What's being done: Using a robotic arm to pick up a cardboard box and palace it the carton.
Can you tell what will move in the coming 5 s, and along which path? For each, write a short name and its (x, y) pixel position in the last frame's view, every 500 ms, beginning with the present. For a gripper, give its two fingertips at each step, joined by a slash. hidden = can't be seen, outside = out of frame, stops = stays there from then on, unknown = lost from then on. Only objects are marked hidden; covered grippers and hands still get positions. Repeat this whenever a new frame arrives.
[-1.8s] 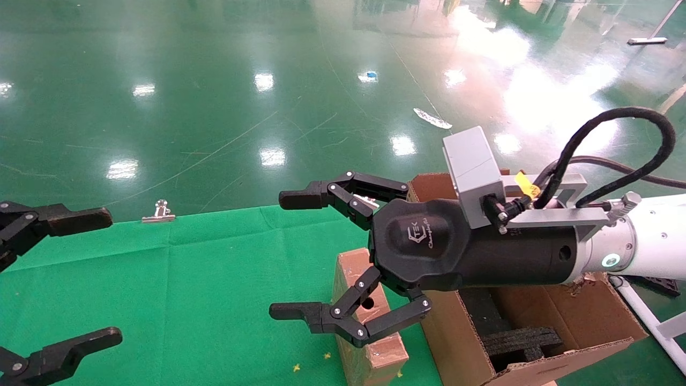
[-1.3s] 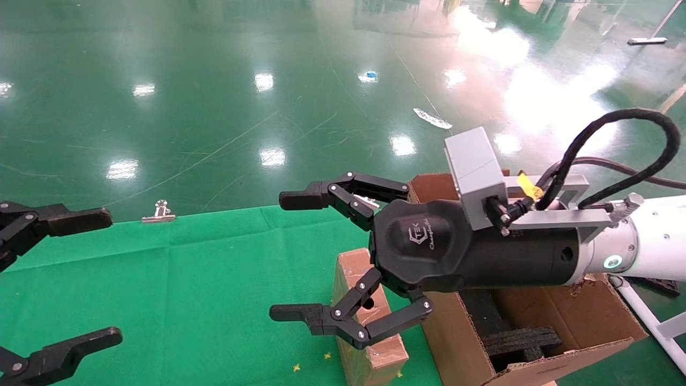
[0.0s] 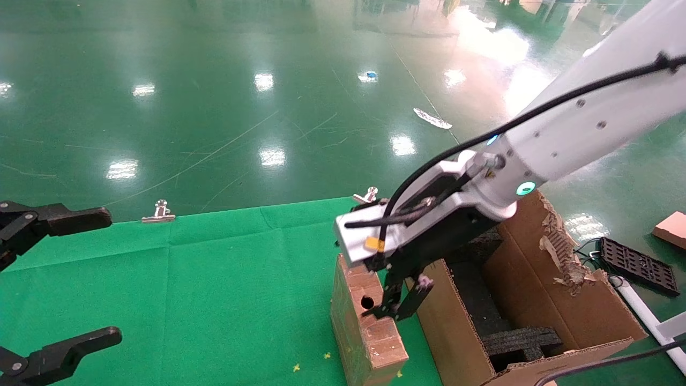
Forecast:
small taped cardboard box: (367, 321) (367, 321) (367, 321) (367, 321) (367, 321) (367, 321) (377, 321) (367, 274) (386, 220) (521, 141) (548, 191)
robot's left gripper: outside/(22, 269) outside/(22, 269) outside/(22, 269) outside/(22, 269) outside/(22, 269) outside/(22, 269) outside/(24, 270) (43, 367)/(38, 279) (55, 337)/(52, 297) (58, 320)/(57, 311) (58, 321)/(57, 311)
robot's right gripper: (359, 324)/(337, 269) (387, 330)/(362, 277) (397, 341)/(375, 288) (387, 323)/(395, 274) (356, 347)/(381, 310) (353, 344)/(377, 308) (368, 343)/(388, 307) (371, 323)/(383, 300) (378, 191)/(385, 183) (509, 120)/(517, 115) (544, 202)/(553, 199)

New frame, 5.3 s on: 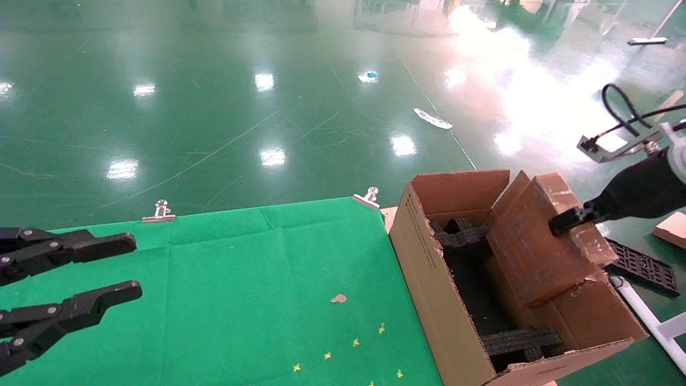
small taped cardboard box: (549, 240) (544, 261) (540, 269) (524, 282) (519, 287) (520, 288) (520, 289) (517, 290) (511, 291) (504, 292) (502, 293)
robot's left gripper: (57, 330)/(55, 303) (48, 356)/(44, 285) (32, 383)/(27, 272) outside/(22, 269) stops
robot's right gripper: (546, 230)/(555, 227) (545, 251)/(554, 249) (540, 266)/(548, 264) (517, 290)/(523, 288) (511, 296)/(515, 294) (514, 295)/(522, 291) (512, 290)/(531, 282) (506, 247)/(535, 236) (504, 163)/(535, 147) (442, 165)/(467, 145) (369, 191)/(388, 165)

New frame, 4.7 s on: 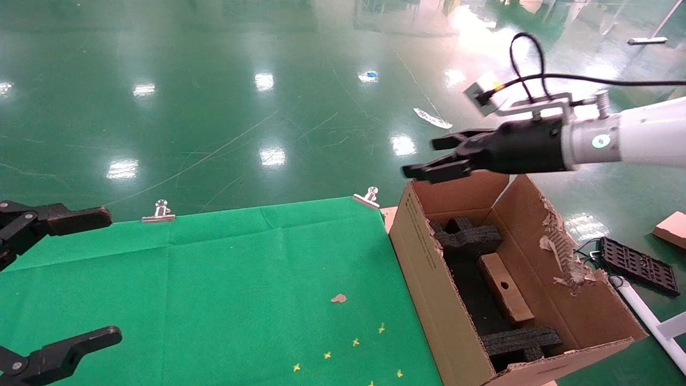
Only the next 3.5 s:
robot's right gripper: (410, 175)/(432, 154) (346, 203)/(363, 172) (304, 241)/(315, 190) (286, 307)/(290, 223) (286, 322)/(288, 230) (286, 316)/(289, 227) stops

